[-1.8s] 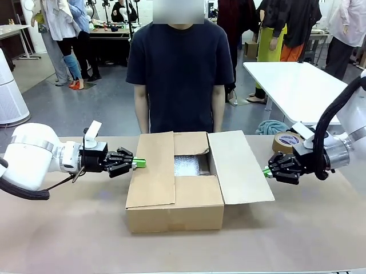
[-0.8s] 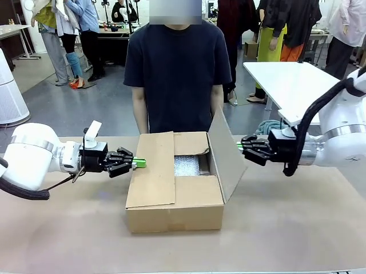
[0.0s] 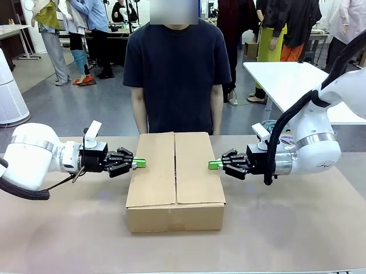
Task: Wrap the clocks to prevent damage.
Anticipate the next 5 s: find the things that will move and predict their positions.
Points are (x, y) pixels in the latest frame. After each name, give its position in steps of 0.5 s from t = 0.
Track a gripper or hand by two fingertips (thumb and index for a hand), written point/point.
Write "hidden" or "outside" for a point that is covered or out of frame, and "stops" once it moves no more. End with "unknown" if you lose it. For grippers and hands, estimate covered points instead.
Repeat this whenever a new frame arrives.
roll of brown packing tape: (288, 144) (288, 144) (288, 144) (244, 138) (211, 118) (179, 99) (178, 108) (178, 122) (176, 124) (174, 126) (173, 128)
hand on the left: outside outside outside (159, 139)/(157, 147) (166, 113)/(166, 118) (174, 87)/(175, 89) (170, 84)/(173, 86) (168, 81)/(171, 81) (170, 127)/(173, 130) (173, 173)/(174, 178) (177, 209)/(176, 217)
hand on the right: outside outside (283, 136)/(292, 140) (242, 126)/(250, 129) (211, 104)/(216, 110) (180, 83)/(182, 91) (180, 90)/(182, 99) (182, 102)/(183, 112) (178, 108)/(175, 116) (175, 114)/(167, 119) (172, 118)/(161, 121)

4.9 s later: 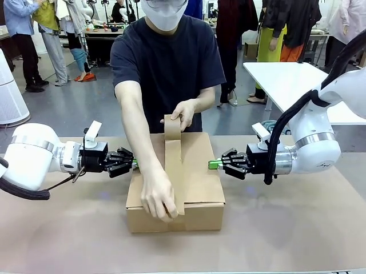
roll of brown packing tape: (173, 128) (173, 128) (173, 129) (174, 125) (175, 119) (173, 112) (175, 120) (175, 124) (177, 124) (179, 121) (213, 129)
hand on the left: (176, 211)/(176, 217) (185, 204)/(179, 215) (194, 197)/(182, 213) (196, 195)/(182, 214) (196, 193)/(182, 216) (196, 193)/(182, 216) (195, 190)/(183, 214) (195, 184)/(184, 206) (191, 165)/(185, 182) (182, 137)/(187, 147) outside
hand on the right: (172, 118)/(161, 121) (173, 119)/(162, 122) (173, 120)/(162, 123) (172, 113)/(163, 120) (171, 105)/(163, 114) (171, 99)/(163, 105) (174, 110)/(166, 113) (174, 115)/(166, 117) (176, 115)/(172, 119) (177, 112)/(182, 120) (192, 119)/(198, 127)

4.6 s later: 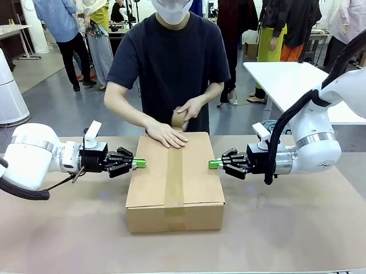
brown cardboard box: (176, 183) (176, 183) (176, 183) (176, 183) (176, 183) (175, 179) (172, 167) (173, 152) (202, 125) (247, 101) (282, 88)
roll of brown packing tape: (180, 120) (221, 131) (262, 141) (287, 147) stops
hand on the left: (181, 132)/(188, 140) outside outside outside outside (152, 121)/(146, 126) (148, 119)/(141, 128) (147, 113)/(139, 125) (169, 96)/(166, 107) (211, 85)/(217, 94) (254, 79)/(265, 87)
hand on the right: (178, 111)/(184, 120) (195, 121)/(202, 128) (213, 131)/(219, 136) (220, 133)/(226, 137) (210, 125)/(215, 128) (203, 118)/(208, 123) (201, 116)/(209, 125) (200, 111)/(210, 123) (215, 93)/(222, 102) (237, 80)/(244, 86) (245, 76)/(252, 79)
robot's left gripper: (145, 164)/(146, 164) (145, 164)/(146, 164) (145, 164)/(146, 164) (142, 160)/(142, 160) (115, 136)/(115, 136) (81, 129)/(81, 129) (82, 130)/(82, 130) (76, 138)/(83, 119) (75, 138)/(83, 120) (72, 139)/(81, 118) (72, 139)/(81, 118)
robot's right gripper: (209, 165)/(209, 165) (209, 165)/(209, 165) (209, 165)/(209, 165) (210, 163)/(210, 163) (223, 146)/(223, 146) (240, 151)/(240, 151) (242, 147)/(241, 150) (249, 136)/(246, 149) (252, 130)/(248, 146) stops

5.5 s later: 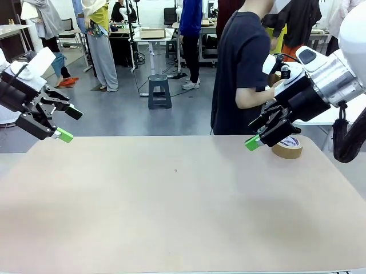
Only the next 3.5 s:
brown cardboard box: (308, 89) (315, 91) (319, 93) stops
hand on the left: (286, 80)/(295, 87) (297, 86)/(306, 95) (303, 89)/(313, 98) (304, 89)/(314, 98) stops
robot's left gripper: (72, 139)/(81, 118) (61, 122)/(69, 104) (28, 108)/(44, 99) (22, 109)/(37, 100) stops
robot's right gripper: (251, 130)/(247, 147) (269, 107)/(265, 120) (288, 106)/(290, 114) (297, 107)/(298, 115) stops

